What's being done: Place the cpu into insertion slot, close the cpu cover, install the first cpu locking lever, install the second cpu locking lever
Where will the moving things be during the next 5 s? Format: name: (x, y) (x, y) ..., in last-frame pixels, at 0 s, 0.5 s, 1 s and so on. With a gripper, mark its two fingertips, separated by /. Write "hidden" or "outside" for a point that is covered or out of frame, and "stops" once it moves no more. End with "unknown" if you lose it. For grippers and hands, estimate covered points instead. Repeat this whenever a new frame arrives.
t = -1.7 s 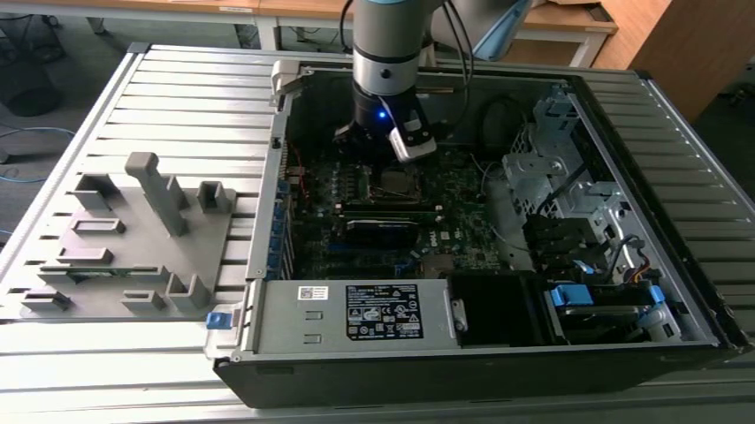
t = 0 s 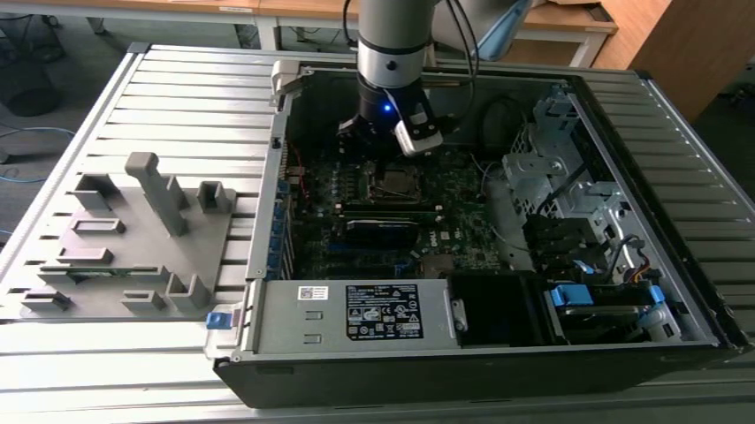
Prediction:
gripper: (386, 176)/(386, 176) (394, 176)/(393, 176) (395, 176)/(395, 176) (396, 175)/(396, 175) (396, 174)/(396, 174) (397, 174)/(397, 174) stops

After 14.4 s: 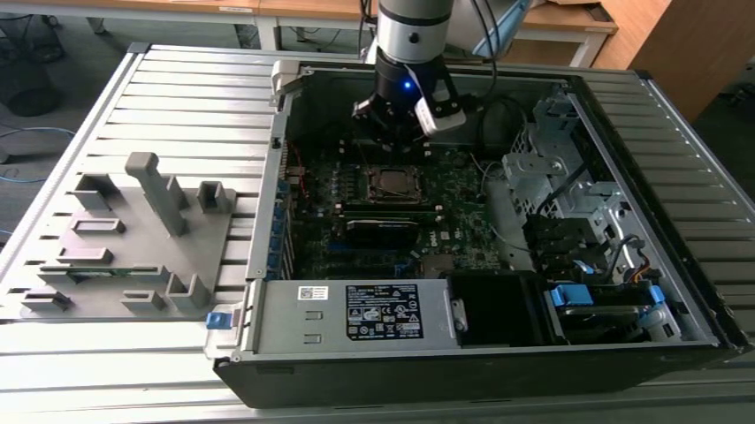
gripper: (400, 162)/(399, 162) (400, 161)/(399, 161) (398, 161)/(398, 161) (398, 162)/(398, 162) (398, 162)/(397, 162) (397, 162)/(397, 162) (394, 162)/(394, 162) (389, 162)/(389, 162) (384, 162)/(384, 162) stops

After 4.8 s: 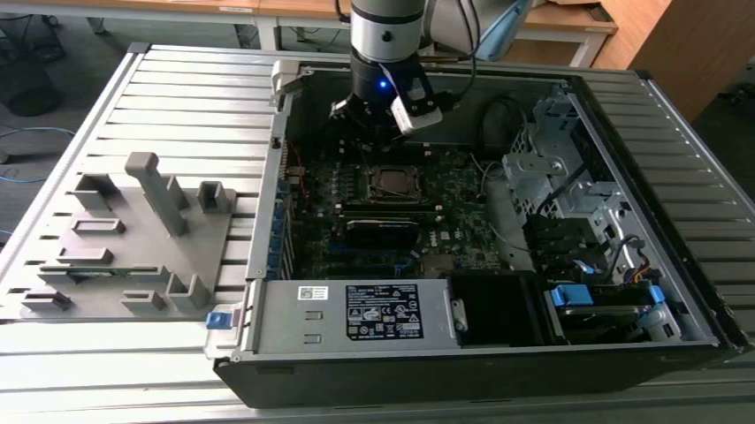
gripper: (381, 163)/(381, 163) (381, 163)/(381, 163) (378, 163)/(377, 163) (377, 163)/(377, 163) (377, 161)/(377, 161) (377, 156)/(377, 156) (377, 155)/(377, 155) (376, 155)/(376, 155) (369, 156)/(369, 156) (362, 156)/(362, 156) (359, 156)/(358, 156)

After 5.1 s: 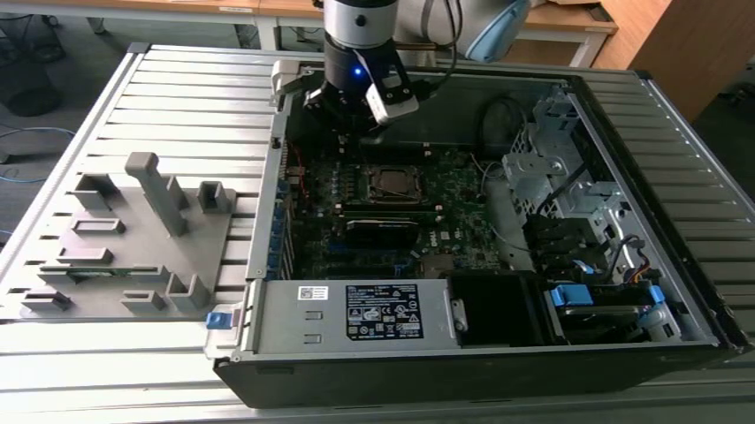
gripper: (359, 156)/(358, 156) (358, 154)/(358, 154) (357, 153)/(357, 153) (354, 151)/(354, 151) (352, 148)/(352, 148) (352, 147)/(352, 147) (351, 144)/(351, 144) (351, 140)/(351, 140) (351, 140)/(351, 140) (352, 141)/(351, 141) (358, 141)/(358, 141)

